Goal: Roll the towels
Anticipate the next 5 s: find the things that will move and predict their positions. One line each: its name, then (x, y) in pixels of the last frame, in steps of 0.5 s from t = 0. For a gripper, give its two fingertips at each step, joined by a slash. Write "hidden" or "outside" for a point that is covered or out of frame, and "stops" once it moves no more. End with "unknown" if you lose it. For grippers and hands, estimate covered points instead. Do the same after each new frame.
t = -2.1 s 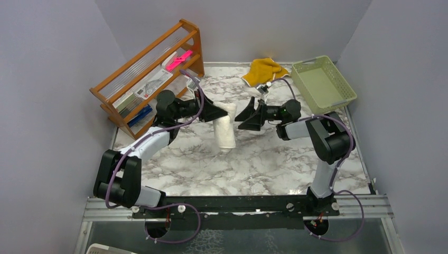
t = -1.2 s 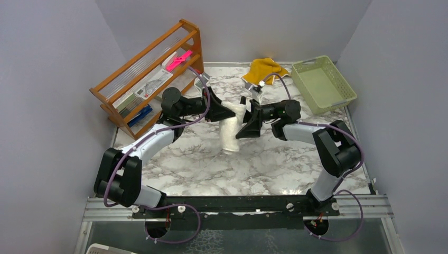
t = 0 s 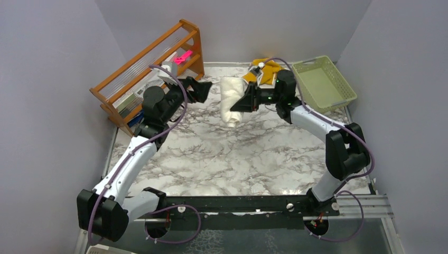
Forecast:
white rolled towel: (232, 101) (305, 60) (318, 56) (317, 66) (316, 73) stops
yellow and brown bear towel: (265, 72) (265, 72) (265, 72) (265, 72) (265, 72) (265, 72) (265, 72) (265, 72) (266, 75) (239, 92) (226, 136)
robot's left gripper: (192, 79)/(210, 81) (172, 86)/(192, 83) (174, 92)/(193, 89) (176, 94)/(195, 92) (177, 95)/(196, 92) (178, 96)/(196, 94) (179, 98)/(197, 96) (180, 104)/(198, 101) (180, 105)/(198, 103) (160, 88)/(182, 86) (171, 115)/(190, 113)
robot's right gripper: (231, 108)/(231, 107) (296, 64)/(298, 66) (312, 58)/(313, 61) (313, 72)/(313, 75) (308, 66)/(313, 81) (311, 65)/(315, 82) (304, 63)/(311, 81) (246, 64)/(262, 66) (259, 76)/(260, 76) (238, 61)/(242, 60) (261, 119)/(276, 120)

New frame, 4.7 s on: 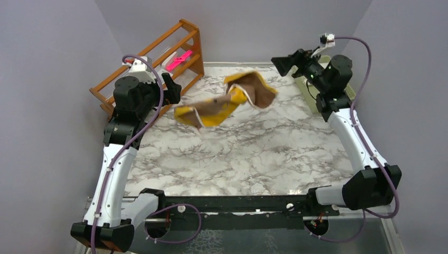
yellow and brown bear towel: (225, 101) (227, 160) (227, 160) (227, 160) (227, 160) (227, 159) (238, 144) (253, 110) (210, 97) (219, 123) (260, 158)
robot's left gripper: (157, 87)/(180, 86) (174, 130)/(192, 127) (174, 128)/(192, 126) (173, 127)/(192, 126) (172, 128)/(191, 127) (171, 128)/(190, 127) (185, 143)/(197, 139) (205, 145)/(216, 142) (183, 111)/(197, 105) (146, 93)/(165, 85) (185, 127)/(198, 124)
robot's right gripper: (270, 60)/(285, 58) (250, 131)/(267, 129) (240, 140)/(254, 134) (234, 138)/(244, 129) (226, 131)/(236, 122) (229, 130)/(234, 125) (255, 113)/(256, 112) (268, 106)/(268, 106) (222, 76)/(223, 76) (239, 64)/(240, 63) (263, 123)/(263, 123)

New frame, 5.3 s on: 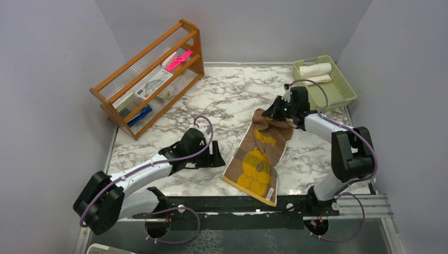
yellow and brown bear towel: (260, 156) (261, 156) (256, 153) (240, 140) (236, 142) (232, 144) (228, 136) stops
robot's left gripper: (213, 164)/(225, 163) (229, 176)/(235, 176) (218, 158)/(218, 158) (164, 88)/(165, 88) (148, 103)/(148, 103) (176, 124)/(176, 124) (172, 99)/(183, 97) (172, 117)/(181, 114) (175, 111)/(179, 110) (173, 111)/(179, 110) (172, 111)/(178, 110)
robot's right gripper: (263, 114)/(264, 115) (263, 112)/(264, 113) (265, 107)/(265, 107) (283, 74)/(284, 73) (296, 92)/(297, 91) (278, 120)/(279, 121) (267, 97)/(279, 102) (254, 104)/(267, 107) (264, 101)/(275, 102) (267, 104)/(276, 105) (270, 109)/(278, 110)

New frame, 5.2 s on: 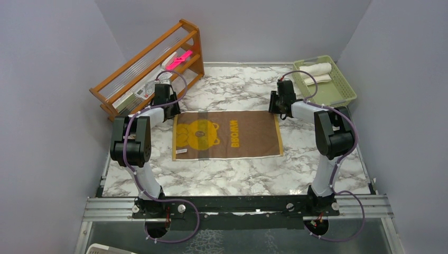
yellow and brown bear towel: (227, 135) (229, 135) (230, 135) (231, 135) (231, 133) (230, 126) (230, 130) (230, 134) stops
robot's left gripper: (172, 111)/(177, 110) (172, 107)/(178, 106) (178, 114)/(184, 113) (180, 111)/(185, 111) (182, 109)/(182, 109) (177, 100)/(177, 100) (175, 116)/(175, 116) (174, 134)/(180, 132) (174, 126)/(181, 123) (176, 135)/(182, 132) (172, 137)/(181, 133)
robot's right gripper: (271, 109)/(277, 110) (274, 111)/(275, 111) (280, 112)/(281, 112) (278, 112)/(279, 112) (278, 111)/(278, 111) (281, 101)/(282, 102) (284, 119)/(284, 120) (282, 124)/(290, 127) (269, 122)/(277, 125) (264, 131)/(271, 132) (263, 132)/(270, 133)

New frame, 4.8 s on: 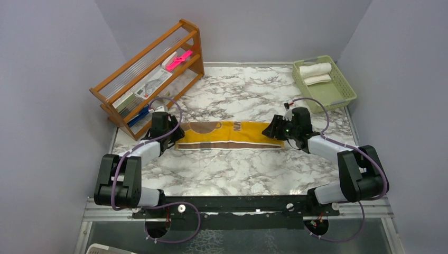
yellow and brown bear towel: (230, 135) (230, 135) (224, 135) (209, 133) (217, 133) (223, 133) (218, 133) (213, 133) stops
robot's left gripper: (174, 135)/(183, 132) (172, 136)/(181, 132) (181, 135)/(181, 135) (165, 117)/(165, 117) (208, 117)/(208, 117) (213, 116)/(214, 116) (185, 113)/(185, 113) (180, 111)/(180, 111) (175, 116)/(175, 116) stops
robot's right gripper: (263, 132)/(270, 133) (263, 132)/(270, 133) (263, 132)/(270, 133) (259, 134)/(267, 134) (262, 129)/(269, 130) (263, 128)/(271, 128) (260, 132)/(268, 132) (254, 137)/(260, 137) (258, 146)/(264, 146) (257, 144)/(262, 144) (257, 146)/(259, 146)

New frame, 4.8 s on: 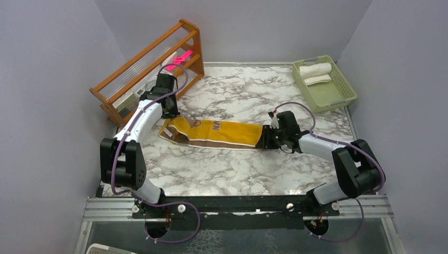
yellow and brown bear towel: (211, 133) (213, 134) (214, 134) (214, 135) (214, 136) (213, 137) (213, 138) (213, 138) (214, 138) (230, 135) (235, 135)
robot's left gripper: (172, 117)/(172, 117) (171, 117)/(172, 117) (168, 124)/(169, 124) (160, 124)/(160, 124) (161, 132)/(162, 132) (156, 130)/(165, 128) (155, 132)/(162, 130) (157, 131)/(164, 128) (163, 110)/(171, 108) (178, 127)/(185, 124) (178, 131)/(184, 127)
robot's right gripper: (256, 146)/(261, 146) (259, 144)/(259, 144) (266, 135)/(266, 135) (268, 140)/(268, 140) (267, 146)/(269, 146) (262, 133)/(269, 133) (250, 128)/(257, 128) (249, 131)/(255, 130) (244, 138)/(249, 138) (266, 129)/(270, 133) (270, 131)/(275, 134)

